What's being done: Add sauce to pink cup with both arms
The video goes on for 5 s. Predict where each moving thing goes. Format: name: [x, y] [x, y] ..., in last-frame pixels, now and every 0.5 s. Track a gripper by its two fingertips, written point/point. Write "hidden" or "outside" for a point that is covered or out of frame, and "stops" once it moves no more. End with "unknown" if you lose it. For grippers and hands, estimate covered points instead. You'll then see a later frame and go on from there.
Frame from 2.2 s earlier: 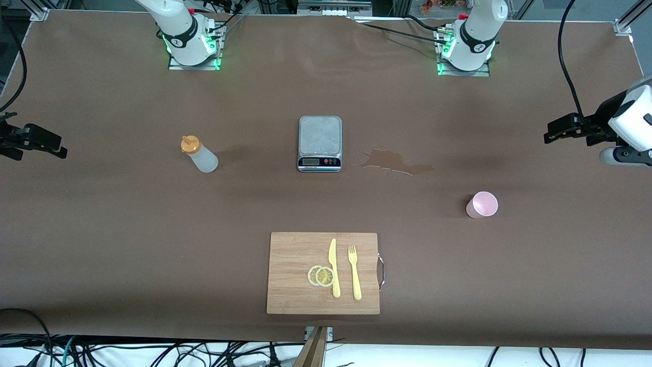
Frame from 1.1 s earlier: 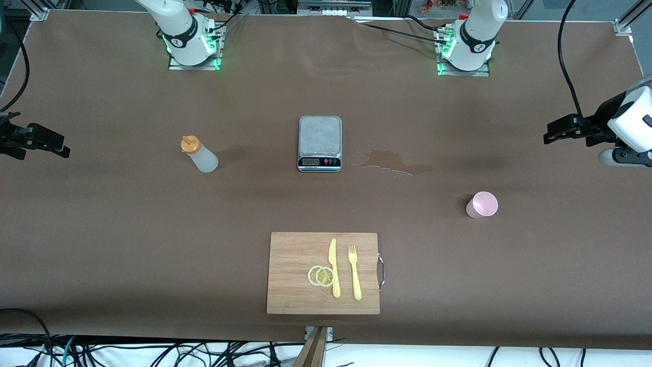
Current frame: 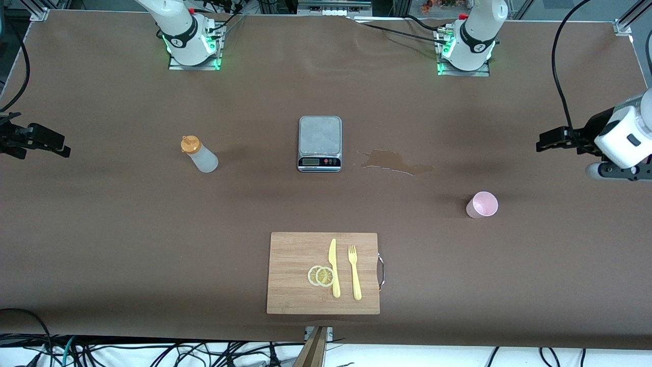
pink cup: [482, 205] [482, 205] [482, 205] [482, 205] [482, 205] [483, 205] [484, 206] [471, 204] [415, 185] [351, 149] [329, 133]
robot's left gripper: [539, 148]/[576, 150] [519, 178]/[553, 180] [500, 194]/[530, 195] [493, 203]/[521, 204] [489, 205]/[516, 205] [487, 204]/[508, 205] [495, 205]/[498, 205] [489, 204]/[490, 204] [425, 186]/[426, 187] [358, 144]/[359, 144] [334, 124]/[335, 124]

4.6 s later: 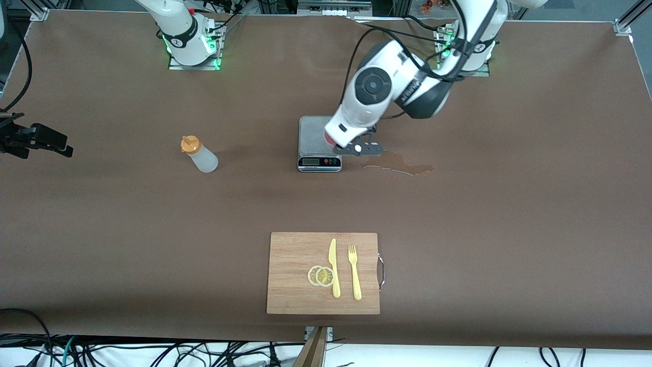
pink cup: [335, 138] [327, 132] [320, 127] stops
robot's left gripper: [347, 134]/[348, 134] [334, 125]/[335, 125] [330, 122]/[331, 122] [331, 124]/[332, 124] [329, 126]/[334, 126] [321, 122]/[346, 121] [368, 139]/[402, 141] [457, 166]/[492, 167] [529, 157]/[567, 160] [540, 152]/[579, 154] [538, 153]/[577, 155]
robot's right gripper: [28, 155]/[69, 153] [28, 154]/[69, 153] [28, 154]/[69, 153] [28, 154]/[69, 153] [28, 154]/[69, 153] [28, 154]/[69, 153] [50, 151]/[88, 149] [88, 151]/[112, 130] [117, 153]/[125, 125] [145, 161]/[144, 132] [173, 172]/[170, 144]

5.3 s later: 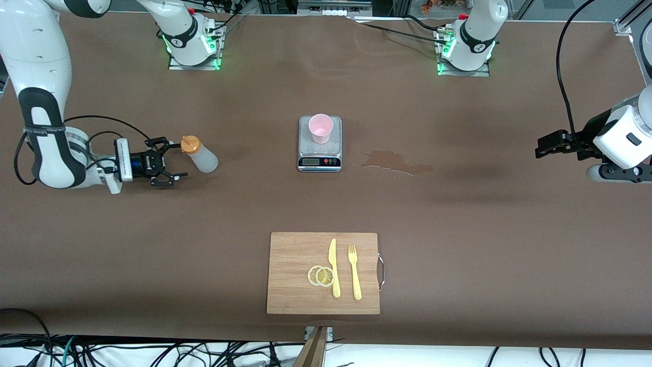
sauce bottle with orange cap: [200, 155] [201, 156] [203, 157] [205, 160] [226, 151] [251, 143] [262, 134] [267, 127] [270, 120] [273, 114] [274, 114]
robot's right gripper: [187, 173]/[183, 146] [201, 169]/[196, 145] [206, 162]/[203, 149] [208, 168]/[204, 153] [231, 161]/[227, 146] [252, 153]/[250, 138] [266, 141]/[266, 131] [272, 132]/[272, 122] [273, 121]/[275, 112] stops

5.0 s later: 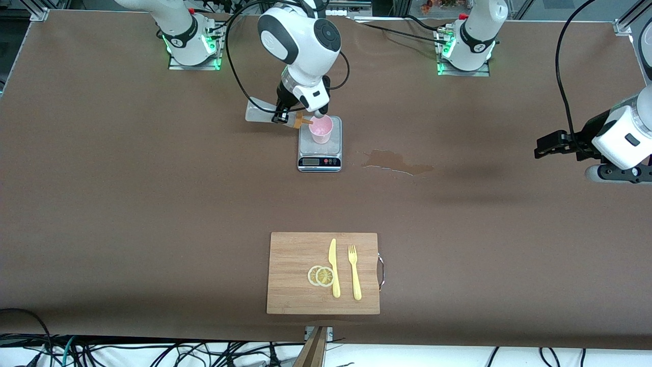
sauce bottle with orange cap: [274, 114] [277, 116] [275, 116] [272, 116] [254, 120] [228, 127] [200, 132] [186, 144] [187, 151] stops
robot's right gripper: [274, 122]/[276, 113] [278, 124]/[279, 115] [275, 124]/[276, 115] [278, 119]/[279, 110] [259, 129]/[259, 118] [232, 133]/[231, 122] [203, 137]/[201, 126] [191, 147]/[189, 137] [191, 154]/[188, 145] [193, 159]/[191, 150] [193, 161]/[190, 148]

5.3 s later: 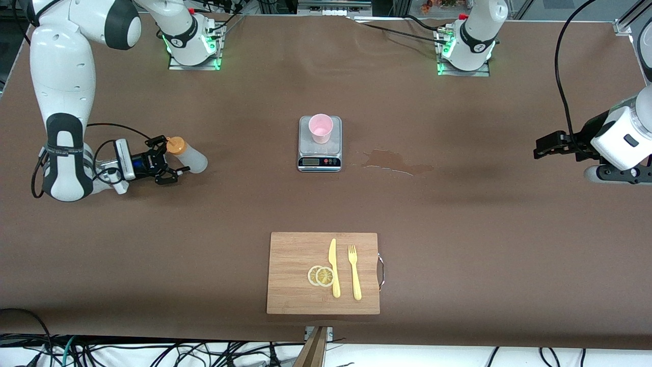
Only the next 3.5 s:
robot's right gripper: [190, 166]/[183, 142] [157, 167]/[148, 141] [128, 165]/[116, 136] [98, 163]/[92, 136] [63, 146]/[82, 125] [56, 125]/[90, 116] [45, 132]/[84, 127] [53, 114]/[91, 116]

